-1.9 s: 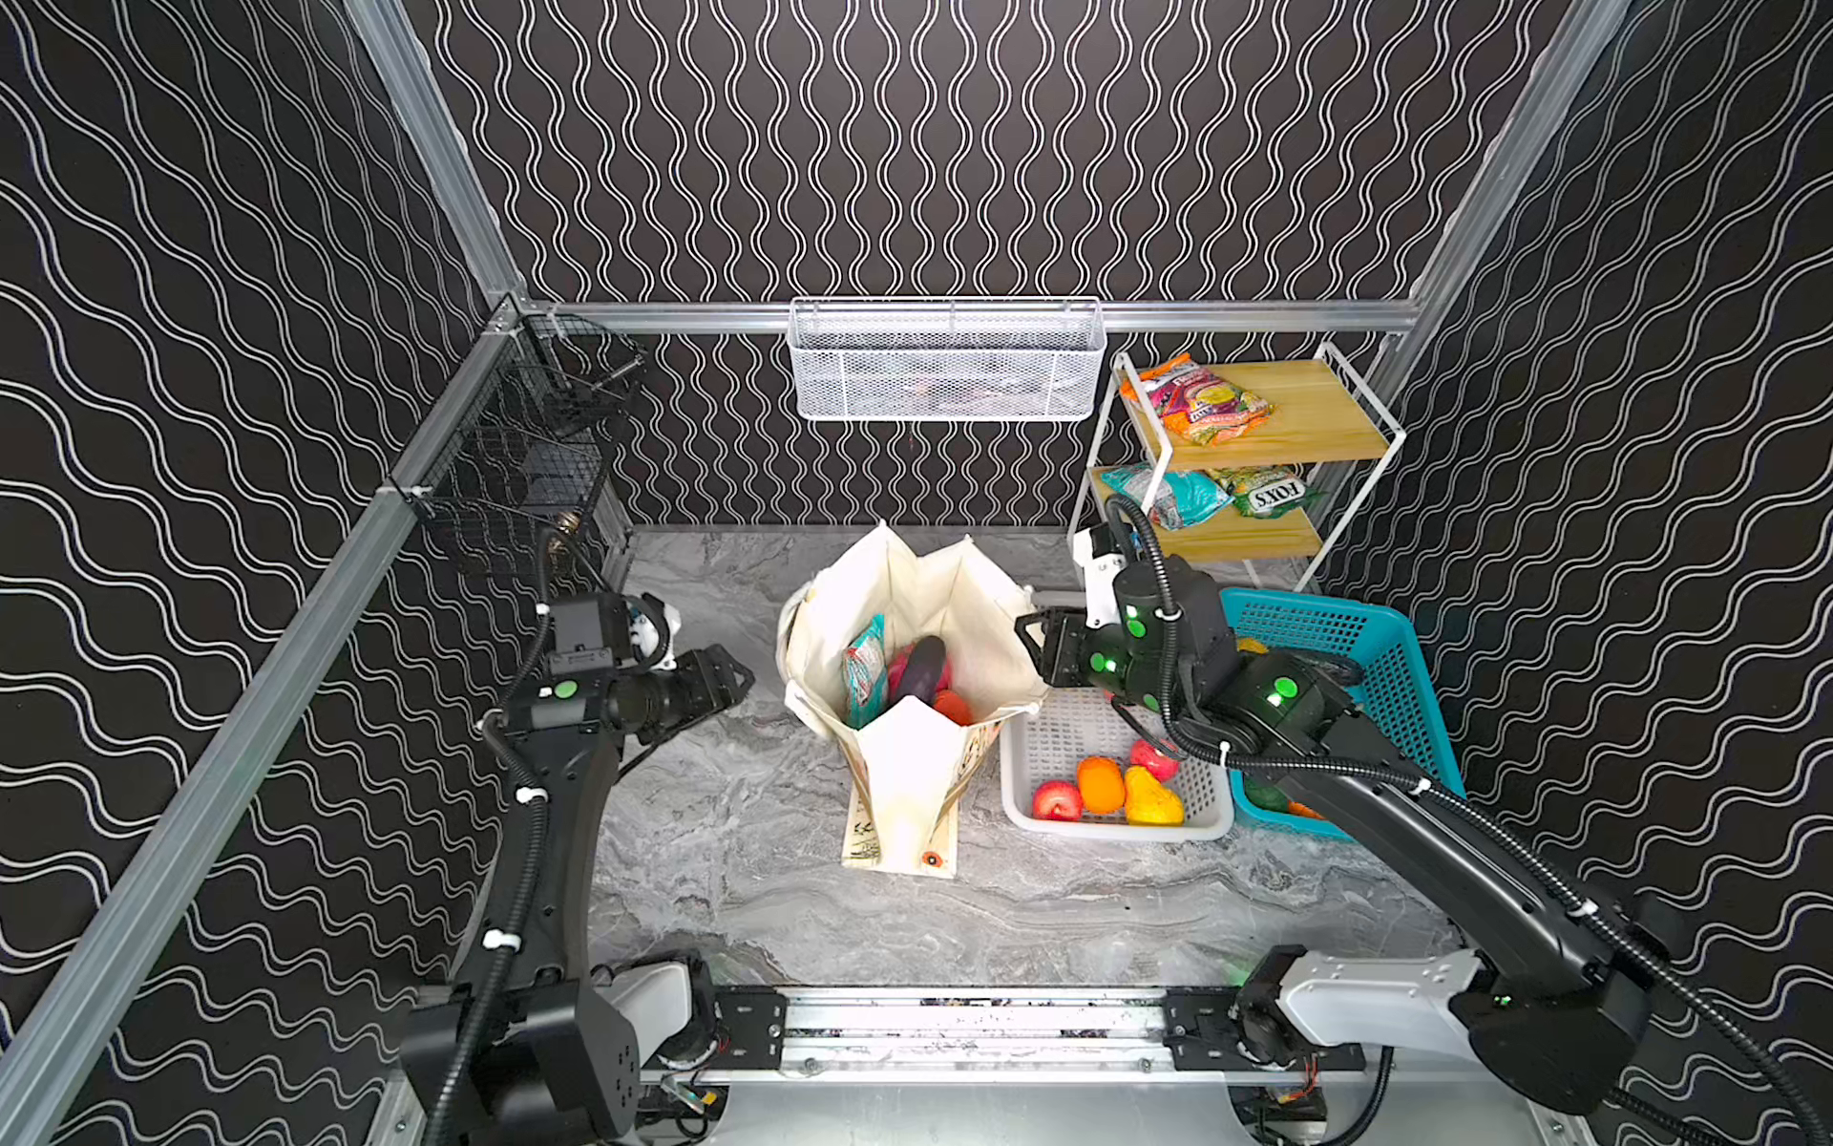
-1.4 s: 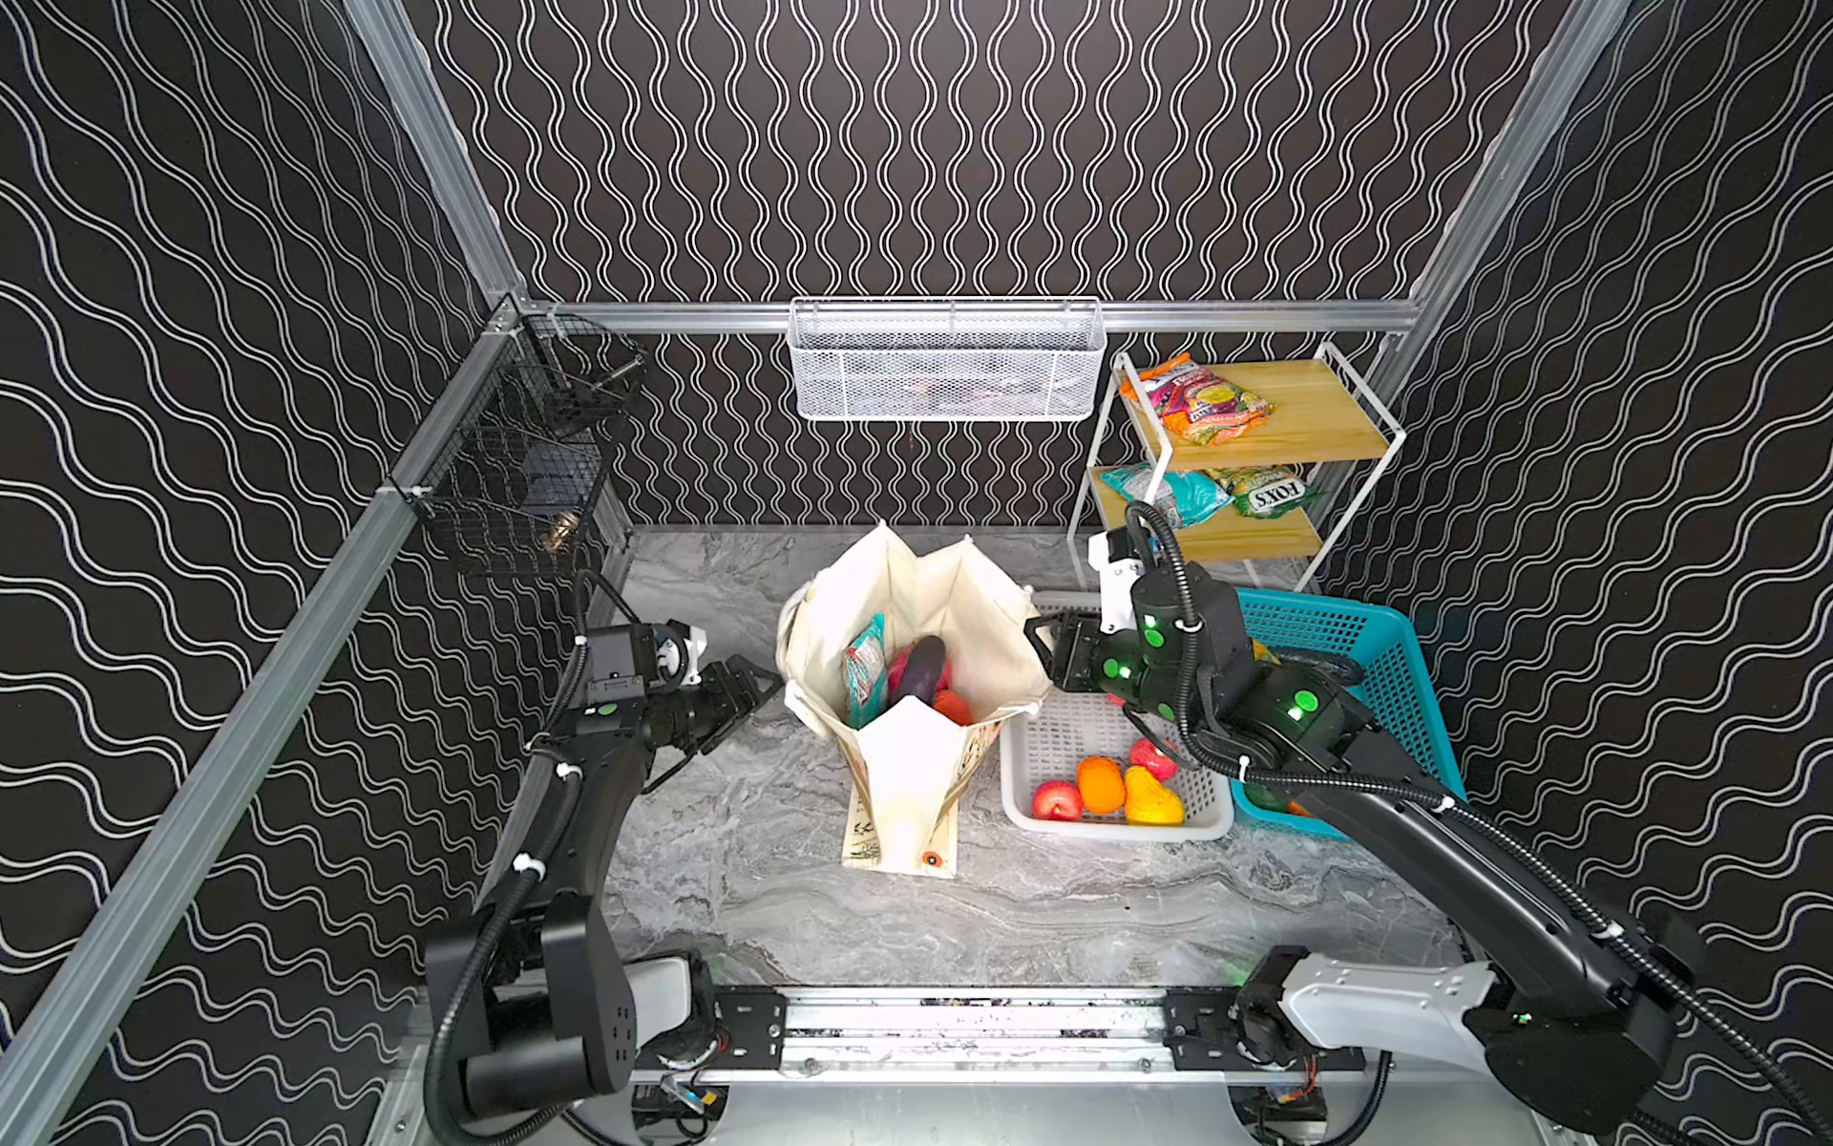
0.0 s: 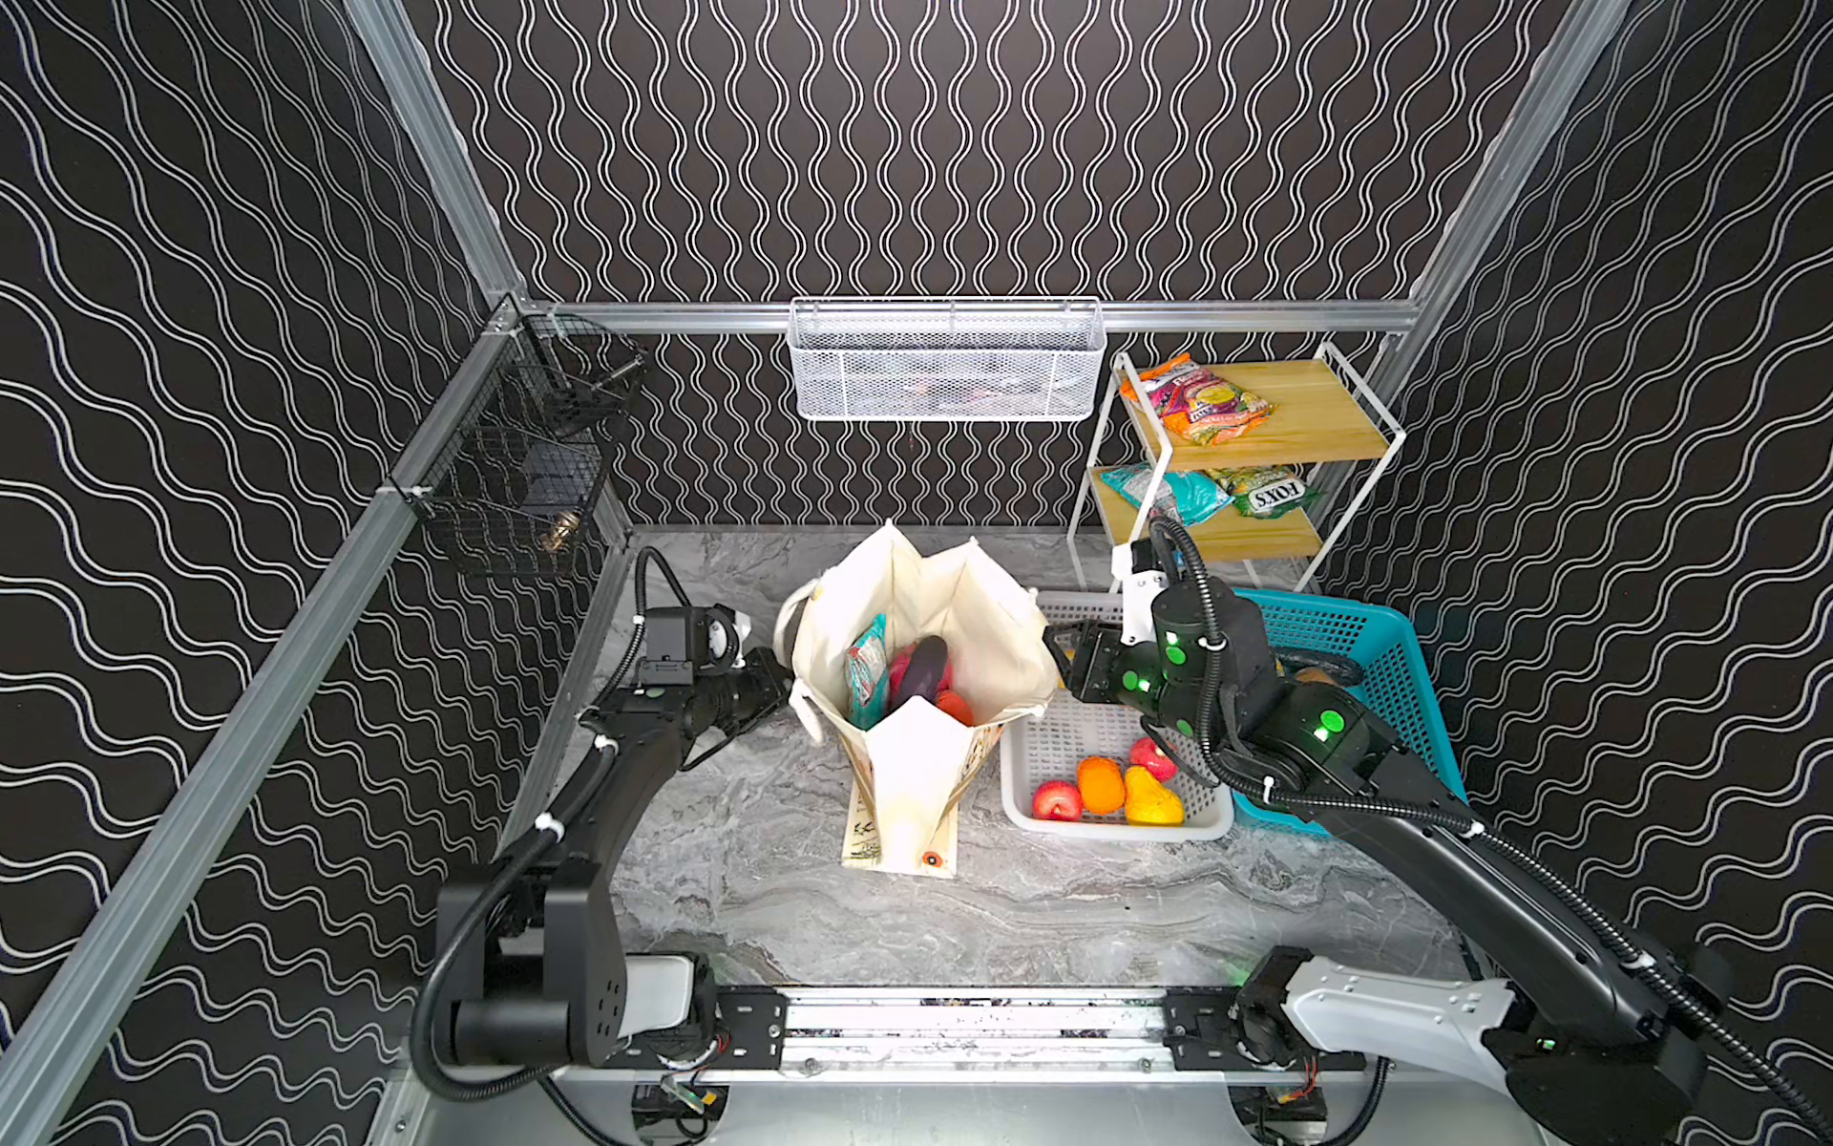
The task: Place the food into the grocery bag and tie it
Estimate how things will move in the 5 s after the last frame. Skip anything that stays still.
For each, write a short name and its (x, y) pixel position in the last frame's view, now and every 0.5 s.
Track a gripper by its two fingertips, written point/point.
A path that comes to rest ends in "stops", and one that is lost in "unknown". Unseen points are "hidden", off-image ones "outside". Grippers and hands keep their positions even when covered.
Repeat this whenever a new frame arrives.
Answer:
robot's left gripper: (801, 683)/(804, 681) (711, 650)/(715, 648) (702, 603)/(705, 601) (691, 589)/(694, 587) (695, 595)/(698, 592) (698, 597)/(701, 595) (700, 592)/(702, 590) (703, 585)/(706, 583) stops
robot's right gripper: (1044, 633)/(1068, 634) (1060, 628)/(1086, 630) (1070, 662)/(1091, 669) (1033, 672)/(1061, 685) (1007, 667)/(1035, 683) (992, 674)/(1017, 689) (1041, 647)/(1046, 649) (1048, 614)/(1055, 616) (1013, 633)/(1025, 636) (1002, 642)/(1021, 647) (1001, 637)/(1011, 639)

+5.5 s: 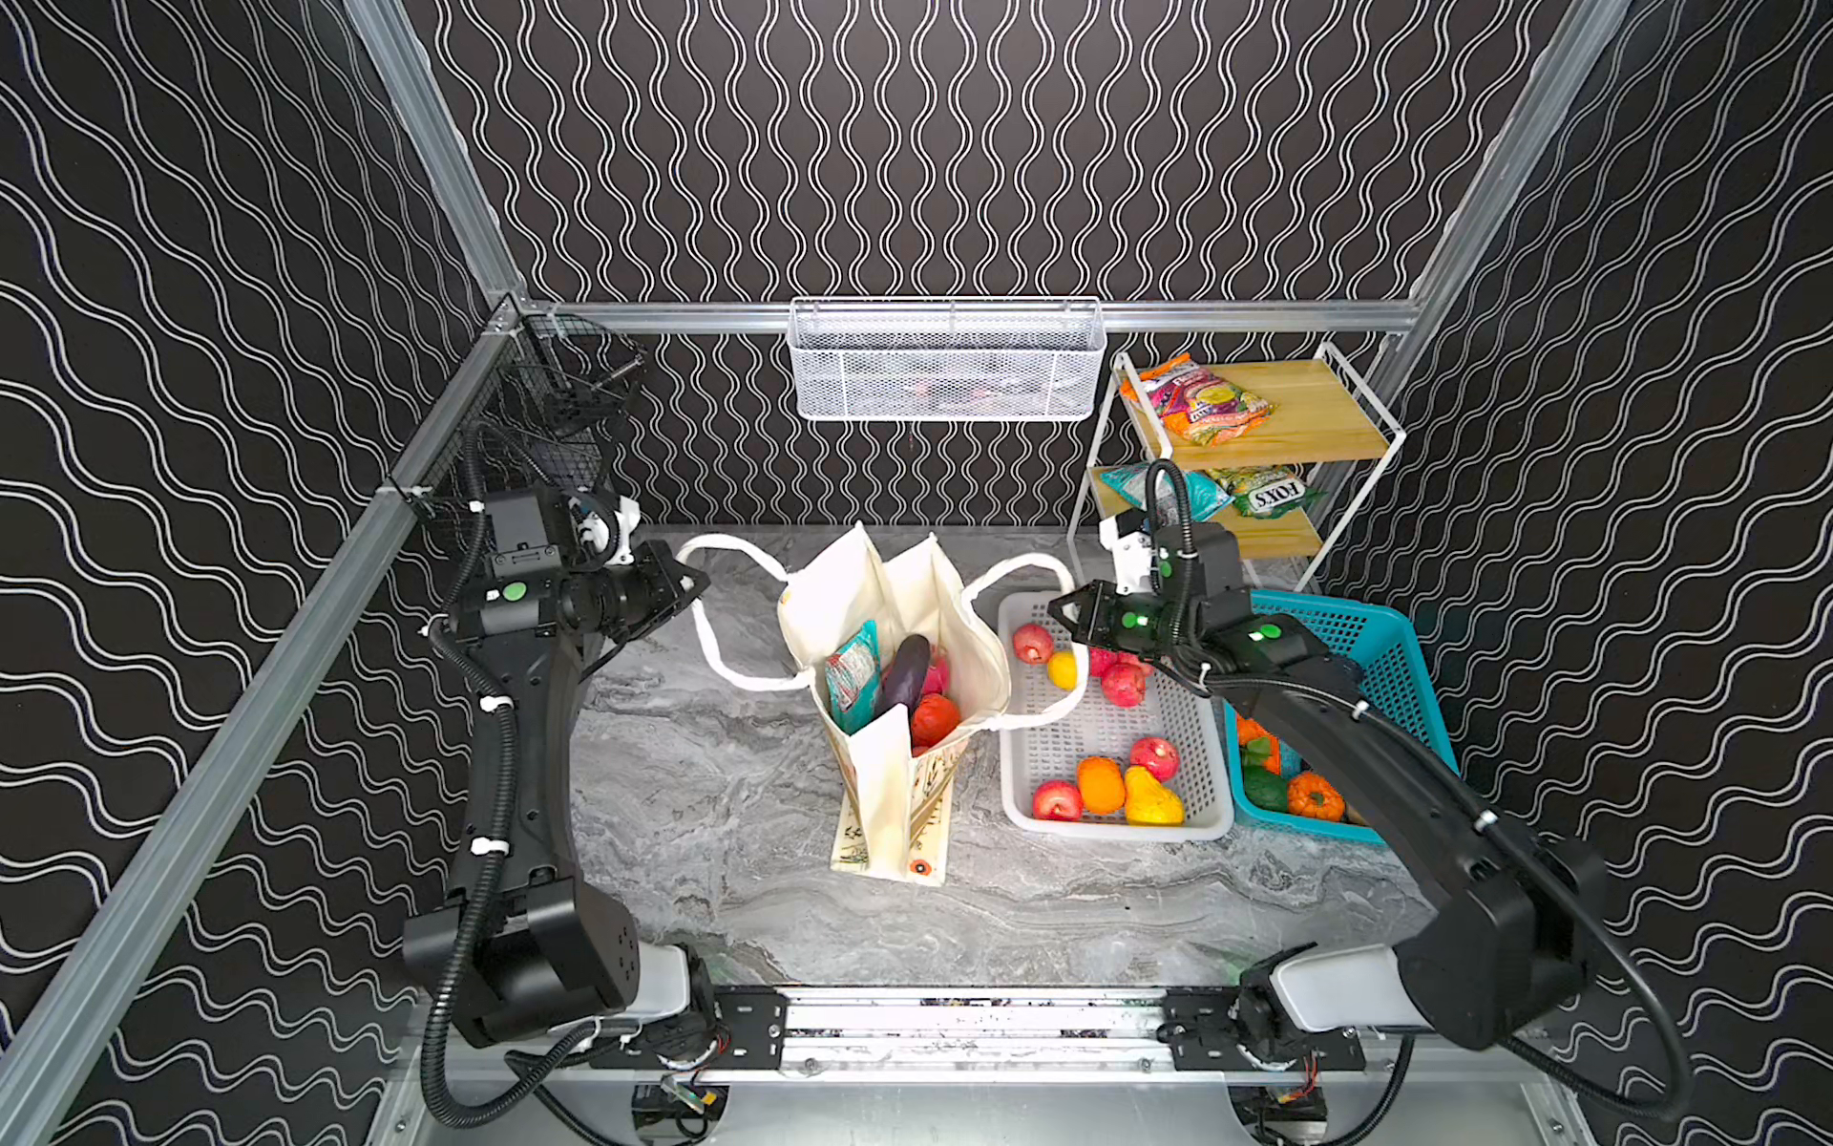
cream printed grocery bag: (894, 693) (899, 706) (910, 711) (918, 718) (920, 729) (922, 736) (913, 735) stops
robot's left gripper: (704, 581)/(706, 579) (723, 584)/(726, 582) (804, 544)/(807, 542) (854, 530)/(857, 528) (891, 535)/(894, 534) (937, 563)/(941, 562) (928, 583)/(932, 582) (906, 620)/(943, 616) (889, 626)/(953, 625) (880, 615)/(944, 620) (806, 584)/(871, 581)
robot's right gripper: (1049, 607)/(1052, 608) (1042, 597)/(1044, 597) (1002, 576)/(1003, 576) (924, 589)/(926, 589) (886, 610)/(887, 611) (884, 604)/(885, 604) (885, 568)/(886, 568) (892, 550)/(893, 550) (895, 540)/(896, 540) stops

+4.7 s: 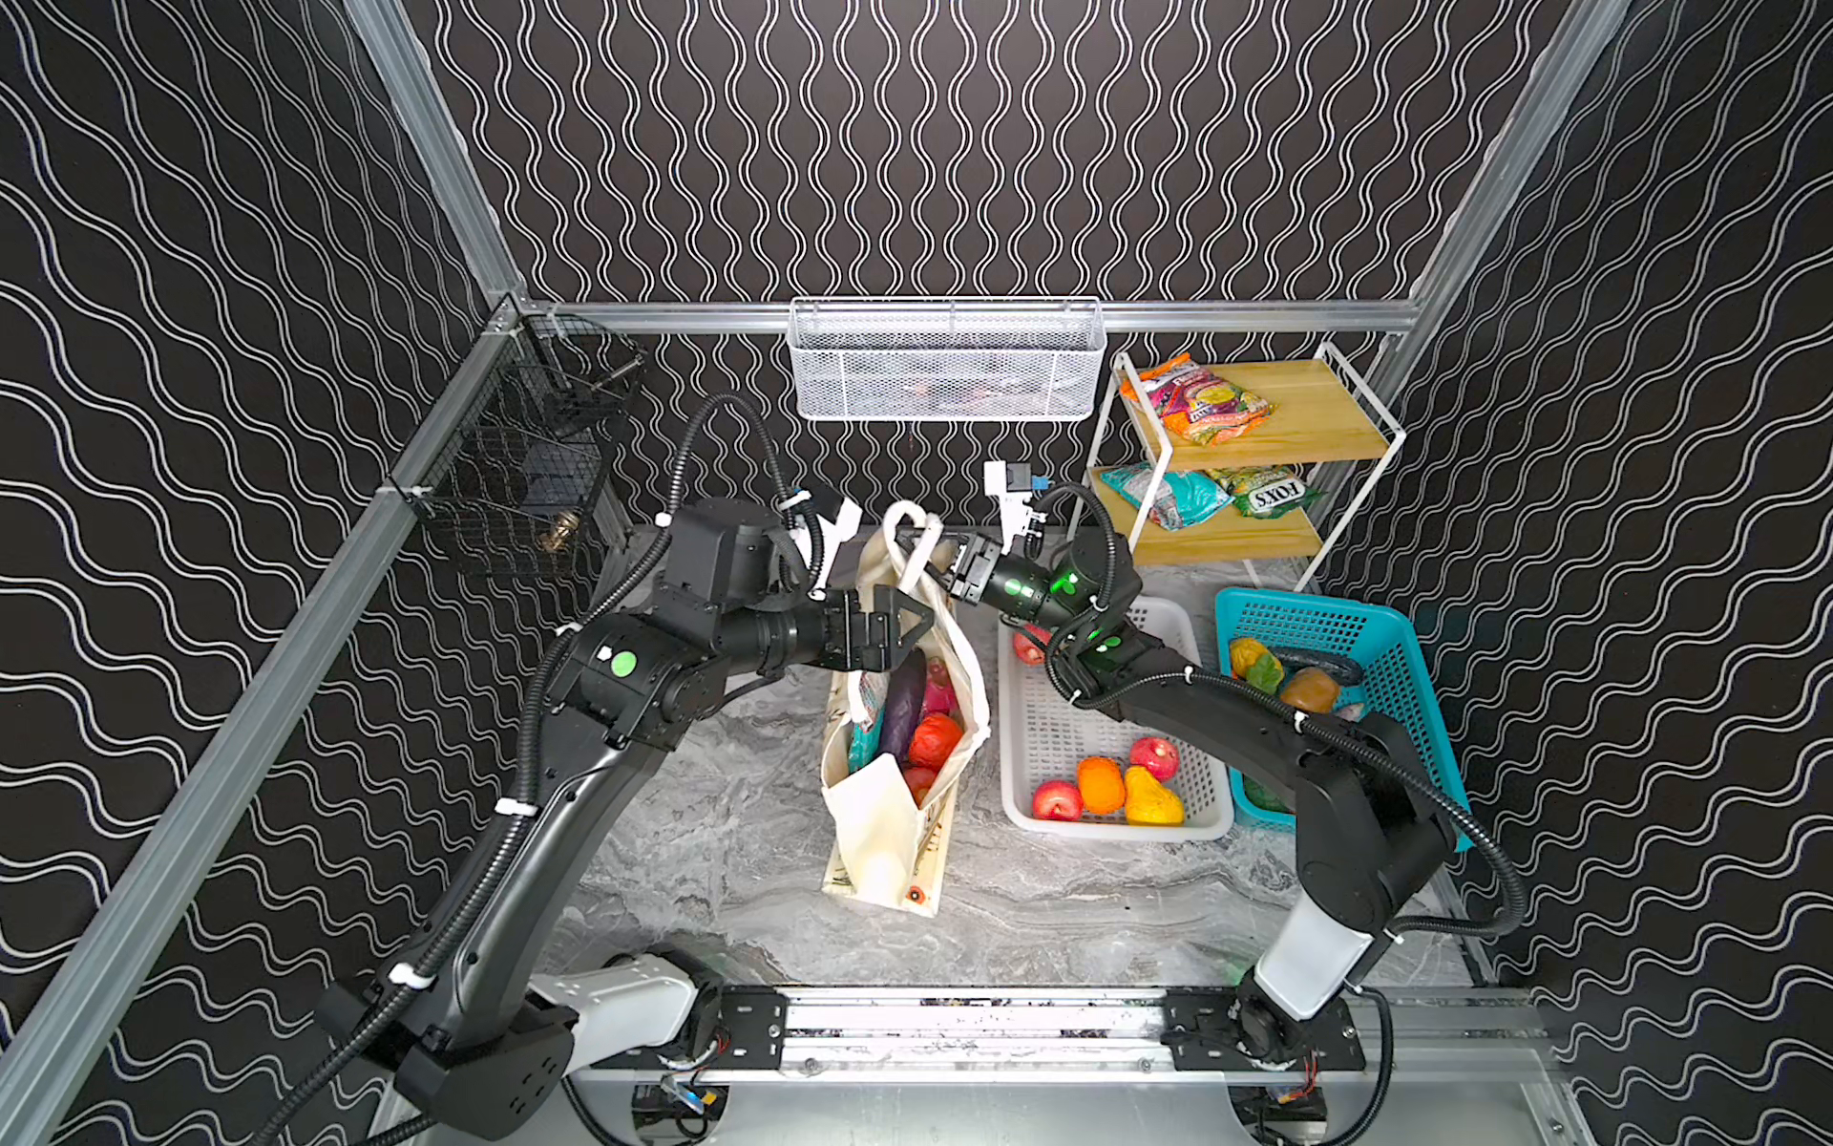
robot's left gripper: (863, 610)/(931, 617) (798, 569)/(855, 560) (862, 549)/(900, 546) (877, 545)/(910, 534) (891, 540)/(913, 533) (908, 542)/(916, 540) (905, 544)/(908, 544) (879, 536)/(882, 536) (877, 527)/(880, 527) (904, 517)/(906, 516) (902, 529)/(905, 529)
robot's right gripper: (901, 534)/(901, 534) (908, 537)/(909, 537) (909, 553)/(910, 552) (910, 554)/(910, 554) (909, 555)/(910, 554) (907, 559)/(908, 559) (916, 570)/(921, 564) (937, 583)/(948, 573) (965, 594)/(974, 590) (930, 631)/(935, 624) (924, 640)/(928, 632)

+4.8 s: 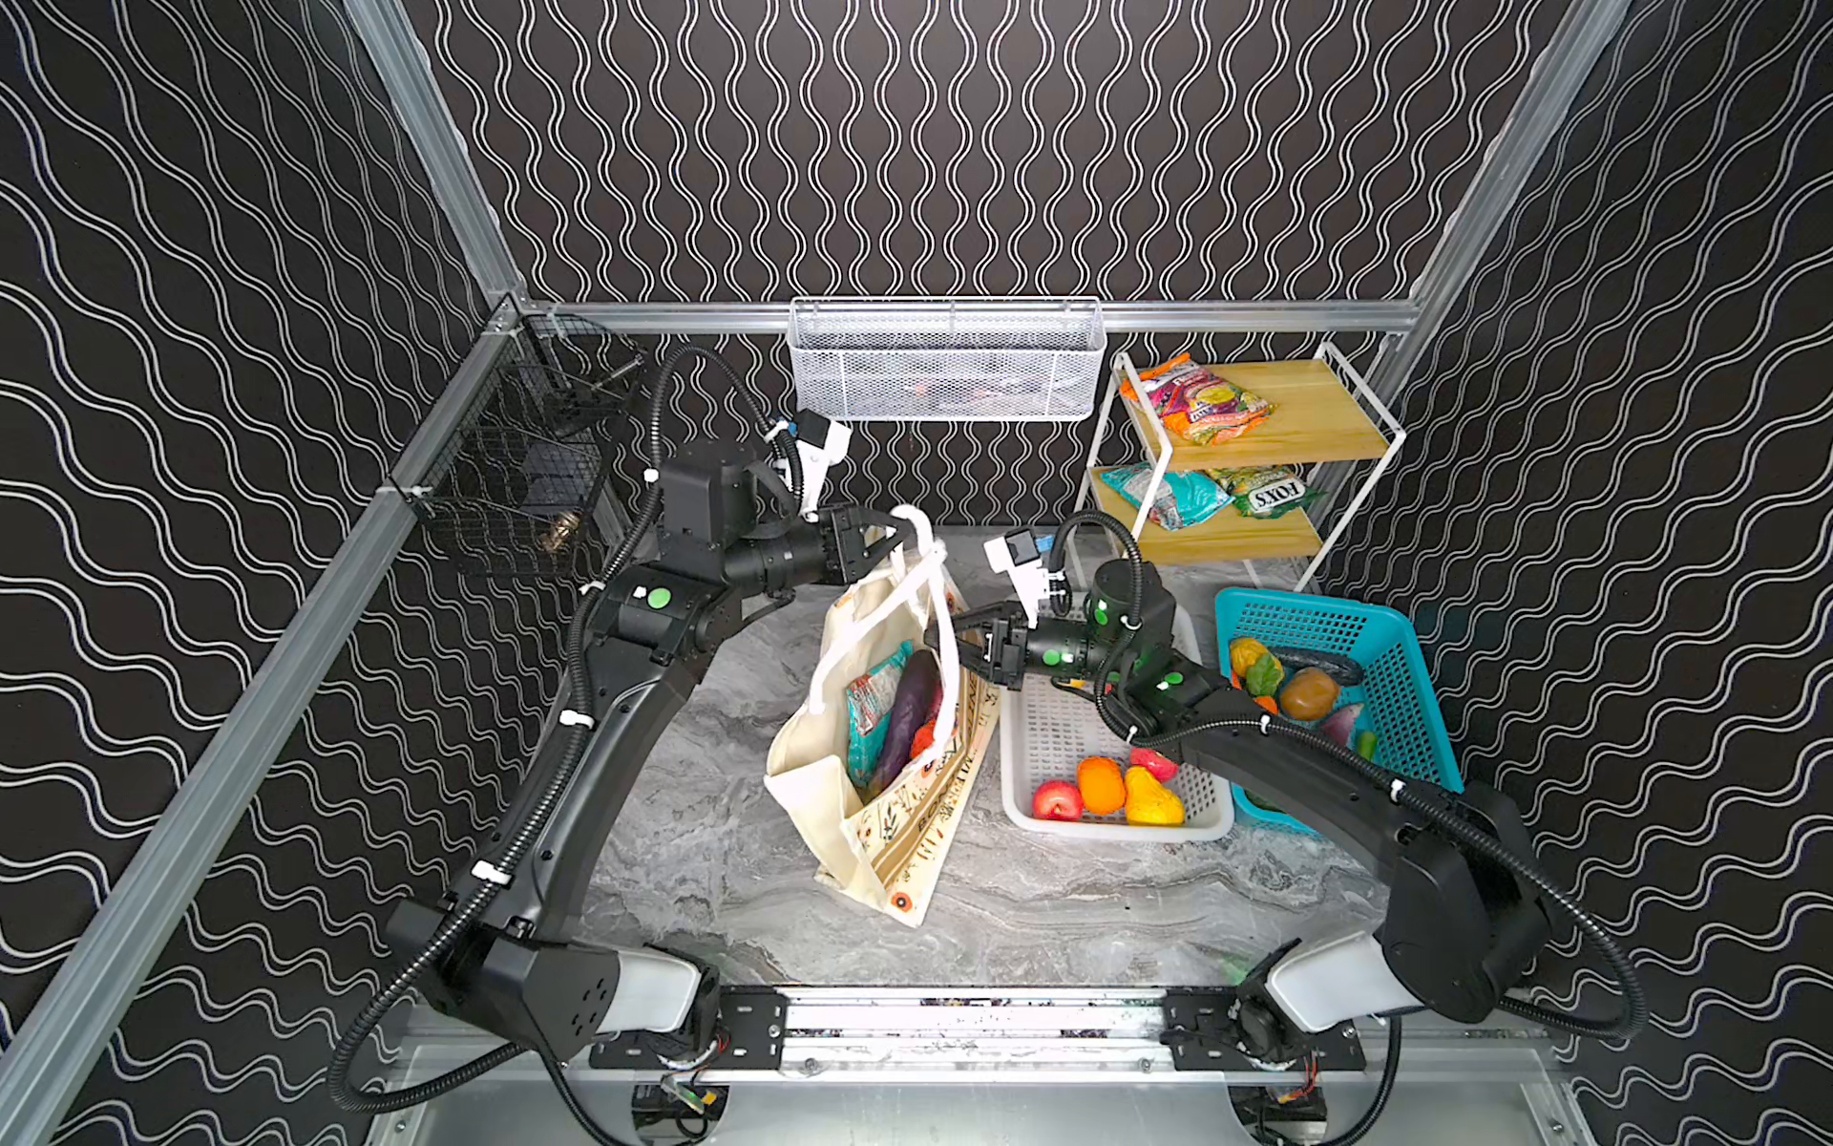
robot's left gripper: (904, 527)/(906, 527) (910, 541)/(913, 541) (914, 559)/(917, 559) (915, 565)/(918, 566) (920, 571)/(922, 572) (912, 575)/(915, 575) (912, 577)/(916, 577) (908, 580)/(912, 581) (867, 577)/(871, 578) (818, 574)/(821, 574) (809, 602)/(813, 602)
robot's right gripper: (926, 638)/(930, 630) (898, 654)/(901, 643) (902, 640)/(899, 621) (906, 626)/(902, 605) (898, 616)/(892, 598) (895, 611)/(893, 606) (899, 615)/(898, 611) (901, 616)/(901, 616) (936, 630)/(937, 629) (959, 633)/(960, 632) (976, 619)/(977, 618)

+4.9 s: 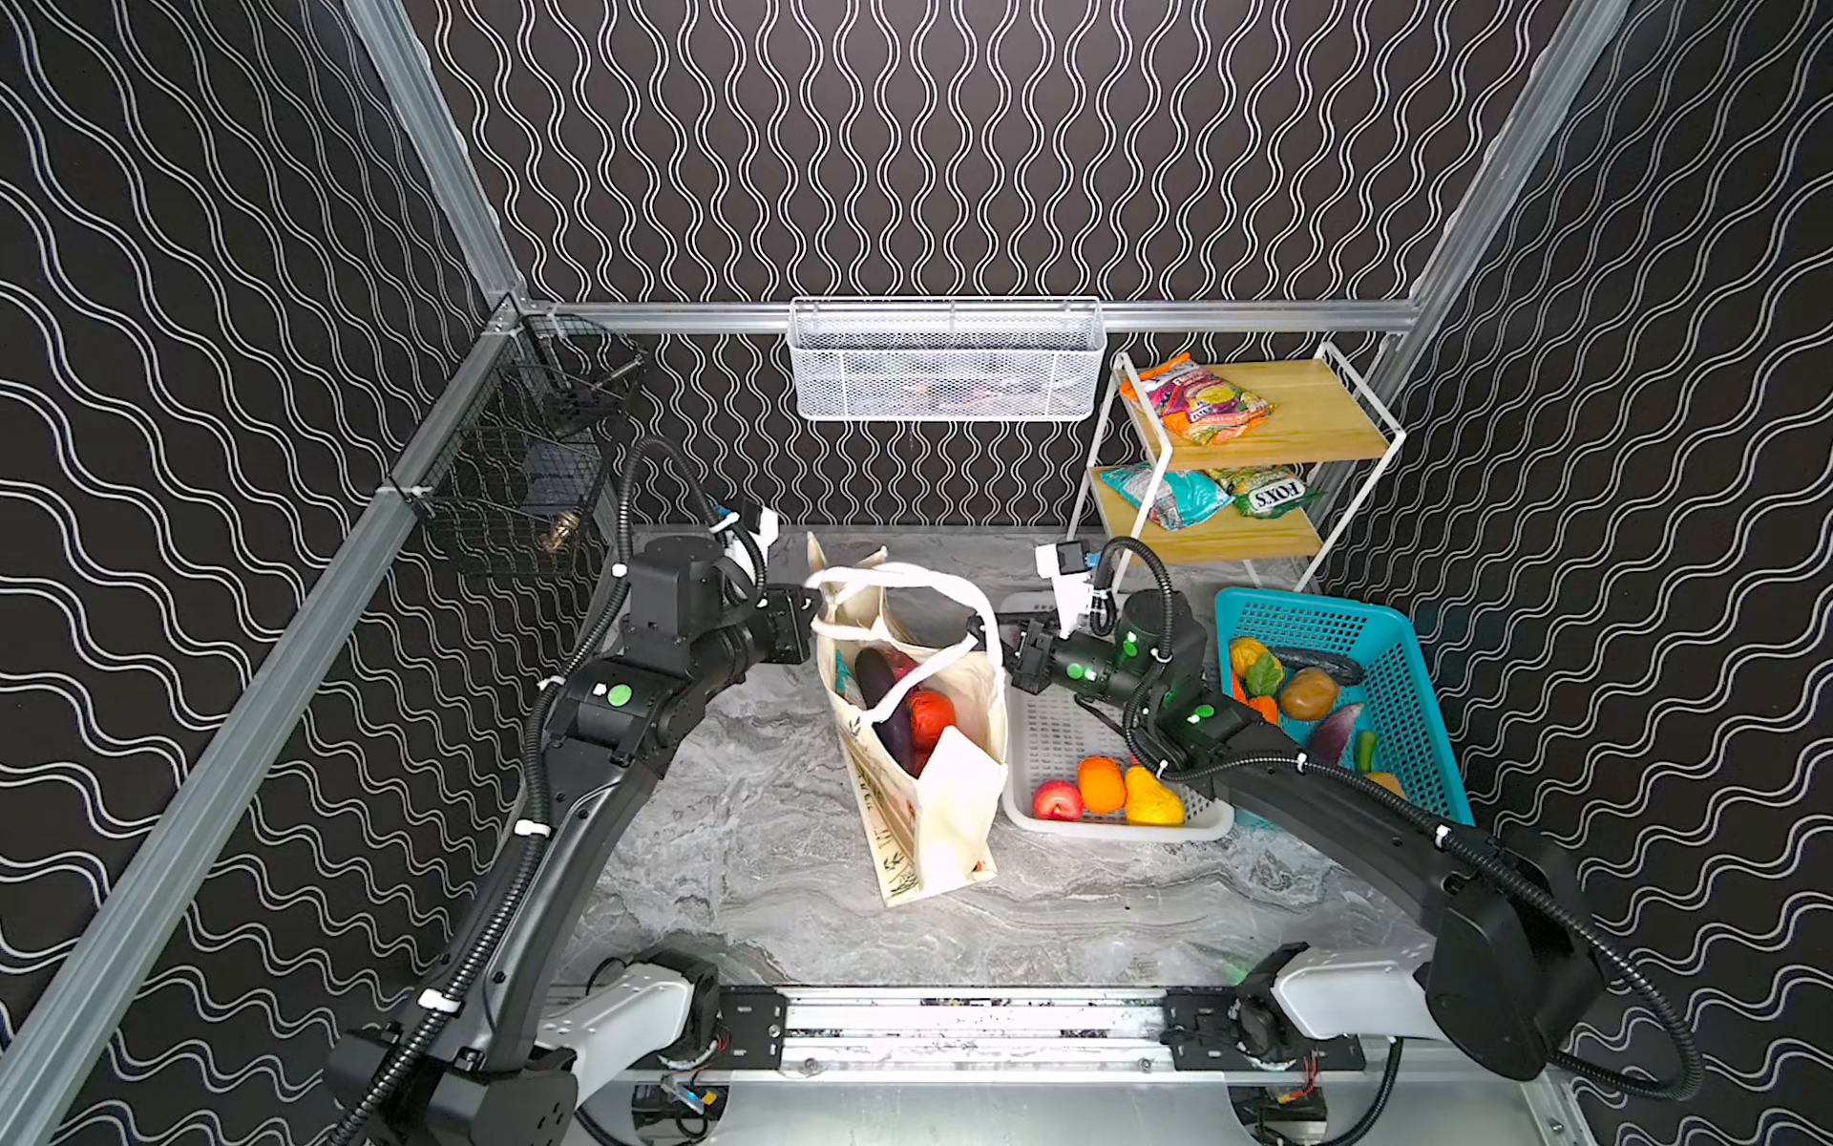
cream printed grocery bag: (911, 719) (916, 728) (915, 733) (908, 740) (907, 757) (905, 759) (905, 758) (930, 741) stops
robot's left gripper: (812, 596)/(815, 596) (754, 638)/(757, 637) (732, 639)/(735, 637) (728, 655)/(730, 653) (704, 674)/(705, 671) (705, 679)/(706, 676) (708, 678)/(709, 675) (683, 674)/(686, 666) (617, 650)/(633, 629) (648, 638)/(682, 597) (641, 619)/(681, 576)
robot's right gripper: (972, 621)/(973, 620) (1028, 625)/(1029, 626) (1051, 634)/(1053, 634) (1064, 667)/(1066, 667) (1060, 698)/(1061, 698) (1063, 703)/(1065, 703) (1070, 704)/(1071, 705) (1075, 674)/(1076, 674) (1105, 651)/(1116, 655) (1044, 650)/(1073, 651) (1052, 645)/(1108, 642)

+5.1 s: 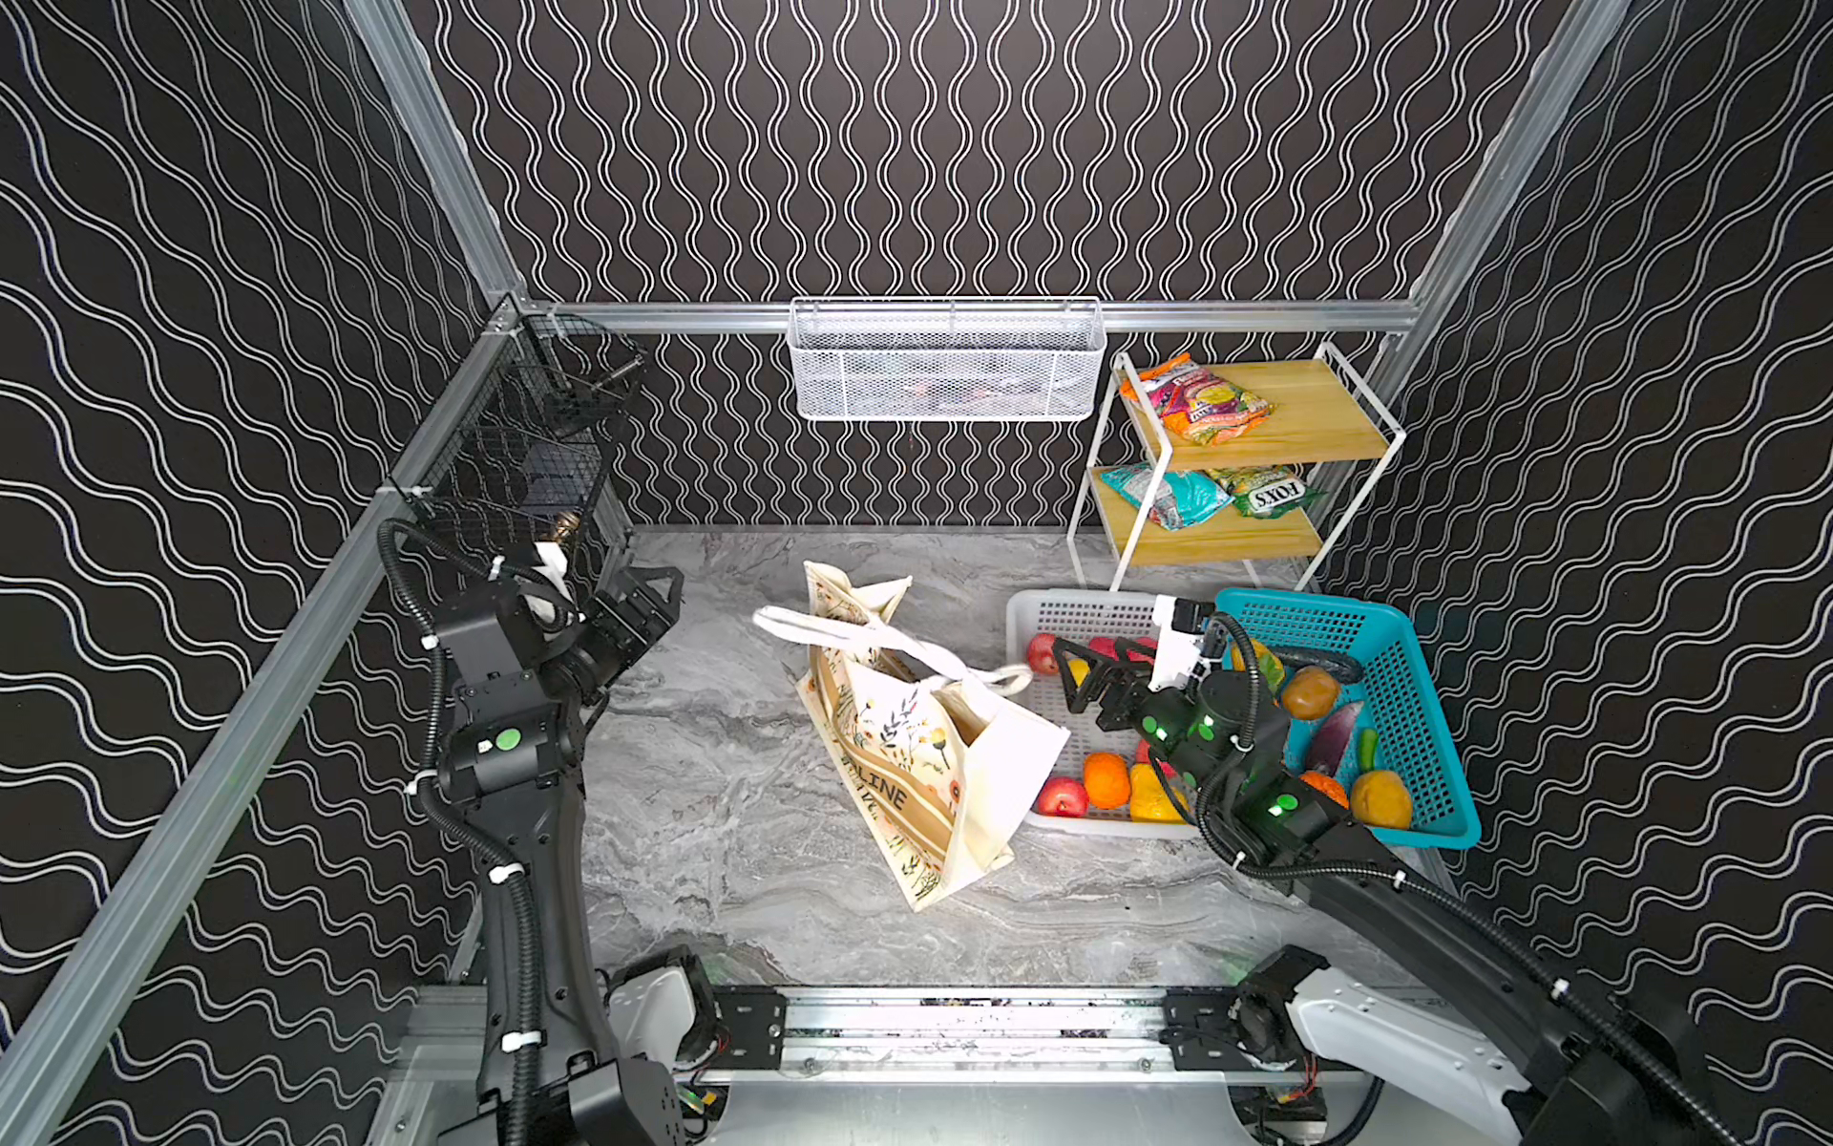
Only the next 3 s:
robot's left gripper: (637, 617)/(679, 574) (598, 646)/(646, 603) (611, 706)/(675, 665) (623, 719)/(691, 689) (688, 697)/(754, 690) stops
robot's right gripper: (1057, 645)/(1114, 641) (1139, 620)/(1214, 626) (1219, 658)/(1296, 677) (1218, 674)/(1291, 694) (1203, 664)/(1275, 676) stops

